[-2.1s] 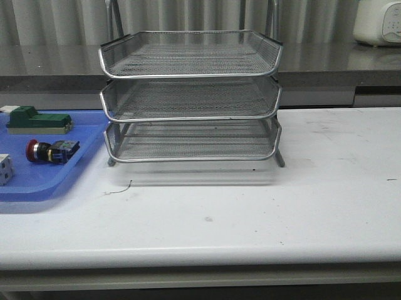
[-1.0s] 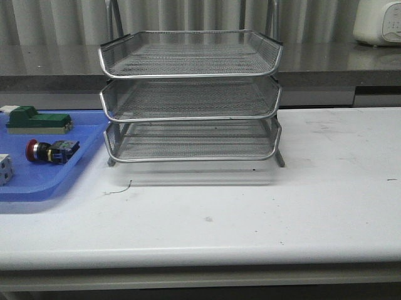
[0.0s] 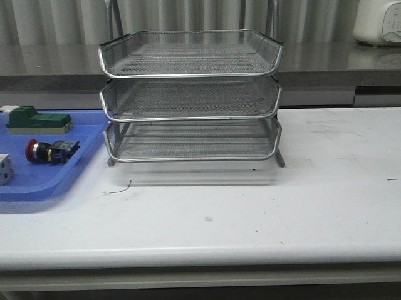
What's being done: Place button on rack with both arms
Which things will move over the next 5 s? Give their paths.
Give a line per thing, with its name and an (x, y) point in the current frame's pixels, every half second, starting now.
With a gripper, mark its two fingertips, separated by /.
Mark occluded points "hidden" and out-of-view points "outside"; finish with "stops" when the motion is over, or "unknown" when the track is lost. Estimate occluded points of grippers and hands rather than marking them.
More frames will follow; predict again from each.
silver mesh tray: (190, 99) (190, 99) (190, 99) (190, 99) (190, 99) (190, 99) (190, 99) (190, 99) (190, 102) (189, 115) (189, 130)
robot's right gripper: outside outside outside (400, 92)/outside (321, 107)/(350, 132) (286, 96)/(297, 111) (273, 95)/(282, 110) (262, 102)/(268, 110) (263, 110)/(267, 115) (279, 143)/(284, 149) (289, 163)/(296, 172)

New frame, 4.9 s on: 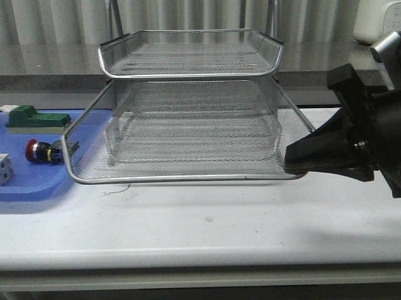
robot's left gripper: outside outside outside outside outside outside outside outside (1, 96)/(21, 105) (24, 128)/(40, 138) (42, 148)/(55, 161)
robot's right gripper: (290, 164)/(295, 171) (317, 128)/(335, 154) (367, 30)/(367, 30) outside outside outside stops

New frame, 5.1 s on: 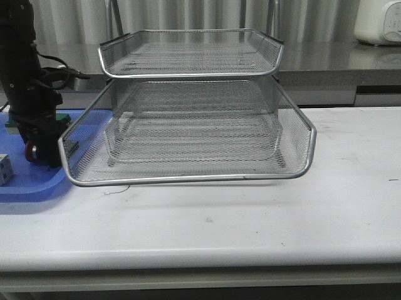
red-capped push button: (52, 151) (51, 149) (39, 137) (13, 108) (17, 43) (91, 79) (165, 115) (190, 127) stops
robot's left gripper: (42, 152)/(55, 165) (51, 149)/(62, 163) (54, 149)/(60, 156) (9, 110)/(18, 115) (12, 49)/(24, 52) (180, 73)/(192, 78) (194, 126)/(206, 136) (184, 114)/(205, 129) (149, 57)/(161, 63) outside outside

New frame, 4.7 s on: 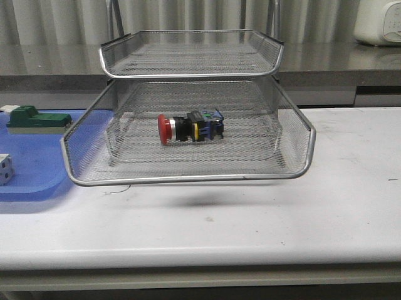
red-capped push button: (190, 127) (190, 127) (190, 127) (190, 127) hidden hidden (191, 108) (192, 97) stops
silver mesh tray: (188, 131) (188, 131) (188, 131) (188, 131) (188, 131) (188, 129) (189, 114) (189, 104) stops
robot's right gripper: outside outside outside (363, 43)/(363, 43) (138, 209)/(138, 209) (156, 209)/(156, 209) (175, 154)/(175, 154) (182, 135)/(182, 135) (225, 79)/(225, 79) (389, 31)/(389, 31) outside

